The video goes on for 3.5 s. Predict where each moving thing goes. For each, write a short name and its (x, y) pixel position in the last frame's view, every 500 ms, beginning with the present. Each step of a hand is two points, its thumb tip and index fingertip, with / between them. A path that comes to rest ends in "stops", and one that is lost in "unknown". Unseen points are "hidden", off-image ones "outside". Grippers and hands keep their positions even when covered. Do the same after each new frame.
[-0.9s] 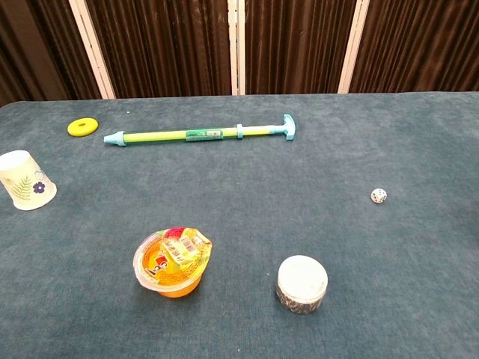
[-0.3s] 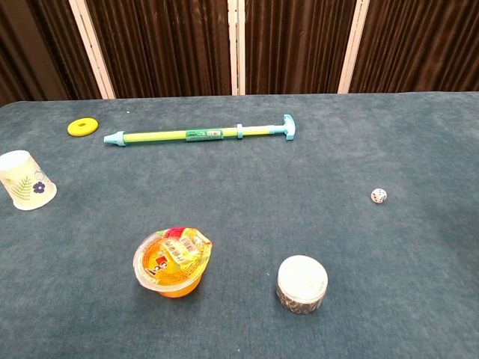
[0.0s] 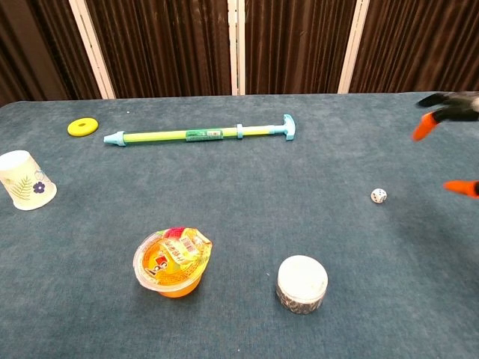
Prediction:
small white die: (379, 196) (379, 196) (379, 196) (379, 196) (373, 194) (370, 166) (380, 176) (407, 170)
robot hand with orange fingertips: (445, 185)/(415, 138) (400, 201)/(379, 173) (387, 202)/(375, 182) (383, 204)/(374, 188) (375, 199)/(371, 186) (380, 162)/(373, 145) (427, 141)/(406, 104) (478, 153)/(460, 103)

